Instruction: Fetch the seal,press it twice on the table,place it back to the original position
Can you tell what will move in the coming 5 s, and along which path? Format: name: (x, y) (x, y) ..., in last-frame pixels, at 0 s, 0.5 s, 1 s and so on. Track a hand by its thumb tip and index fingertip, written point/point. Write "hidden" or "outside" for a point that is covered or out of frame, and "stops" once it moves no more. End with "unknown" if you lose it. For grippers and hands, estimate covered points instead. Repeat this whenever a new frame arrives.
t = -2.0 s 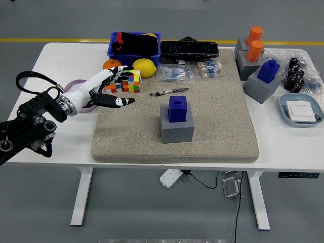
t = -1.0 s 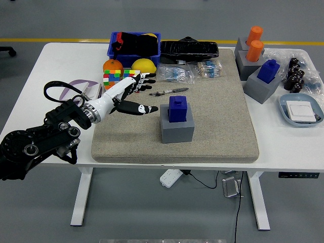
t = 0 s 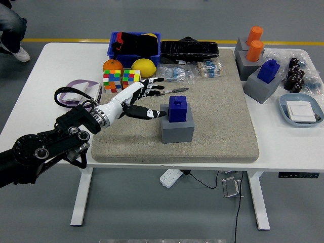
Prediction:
white and black robot hand: (166, 113)/(164, 79) (165, 111)/(161, 77) (165, 113)/(163, 78) (167, 116)/(166, 81) (175, 116)/(174, 81) (178, 116)/(177, 80) (182, 119)/(180, 84) (183, 121)/(182, 86) (182, 116)/(181, 84) (182, 114)/(181, 83) (183, 111)/(182, 80)

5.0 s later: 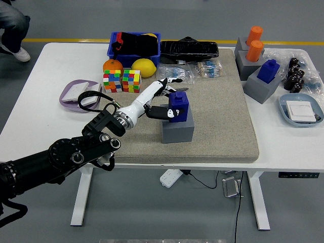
blue block-shaped seal: (179, 106) (171, 93) (151, 84) (133, 90) (129, 99) (124, 108) (122, 111) (123, 111) (134, 102) (156, 94) (172, 98)
white and black robot hand: (183, 111)/(182, 80) (176, 98)/(174, 66) (157, 88)/(153, 57) (139, 94)/(134, 64) (134, 103)/(129, 76) (130, 111)/(125, 85) (128, 115)/(122, 90) (129, 115)/(124, 91) (141, 107)/(136, 81) (161, 101)/(159, 71) (177, 106)/(178, 76)

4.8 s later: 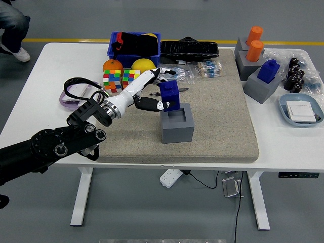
blue block-shaped seal: (170, 96) (176, 101) (176, 107) stops
white and black robot hand: (174, 104)/(175, 73) (180, 110)/(183, 79) (181, 115)/(183, 86) (181, 115)/(184, 86) (181, 116)/(184, 87) (181, 116)/(184, 88) (180, 115)/(183, 87) (180, 119)/(184, 89) (179, 118)/(180, 82) (174, 90)/(167, 63) (141, 67)/(127, 46)

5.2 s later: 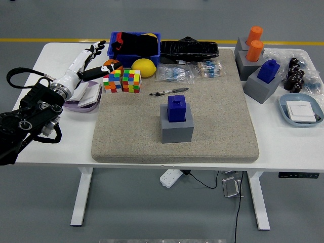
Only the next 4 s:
white and black robot hand: (121, 64)/(105, 42) (82, 61)/(60, 38) (75, 58)/(53, 36) (69, 53)/(47, 30) (66, 51)/(44, 29) (67, 51)/(45, 29) (67, 51)/(46, 29) (67, 50)/(46, 28) (66, 48)/(46, 27)

